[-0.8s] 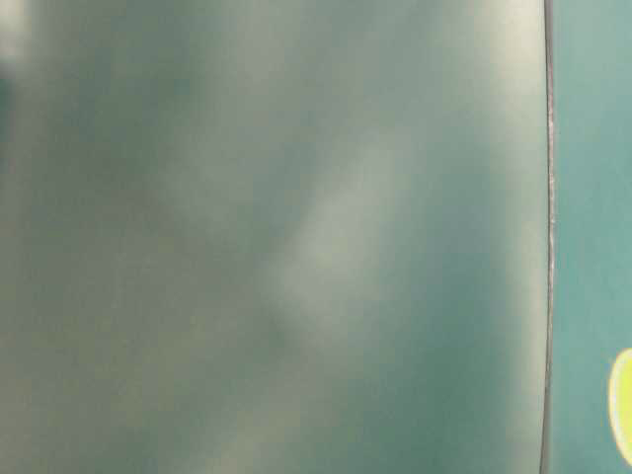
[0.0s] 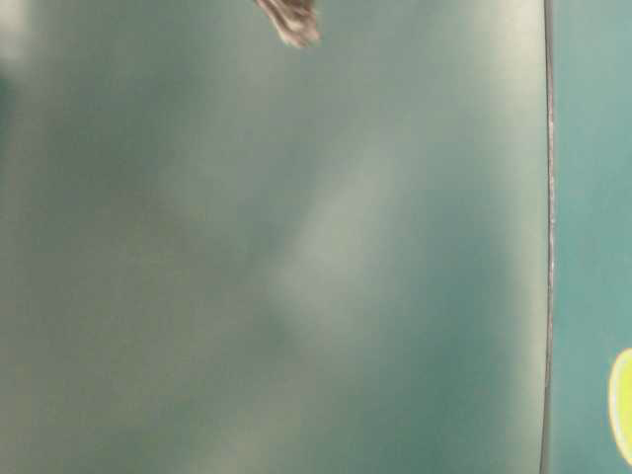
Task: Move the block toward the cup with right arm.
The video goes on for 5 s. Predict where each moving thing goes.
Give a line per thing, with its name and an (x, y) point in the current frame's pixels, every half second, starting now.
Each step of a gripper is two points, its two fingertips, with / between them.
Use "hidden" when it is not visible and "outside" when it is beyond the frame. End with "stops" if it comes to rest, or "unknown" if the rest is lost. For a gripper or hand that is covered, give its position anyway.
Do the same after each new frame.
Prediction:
orange block: hidden hidden hidden hidden hidden hidden (564, 370) (542, 389) (519, 408) (522, 409) (524, 410)
black robot gripper: (315, 41)/(299, 46) (429, 141)/(410, 153) (630, 206)/(591, 211) outside outside outside (594, 388)/(583, 383) (567, 410)/(559, 403) (541, 432)/(535, 423) (544, 434)/(537, 424) (546, 435)/(539, 425)

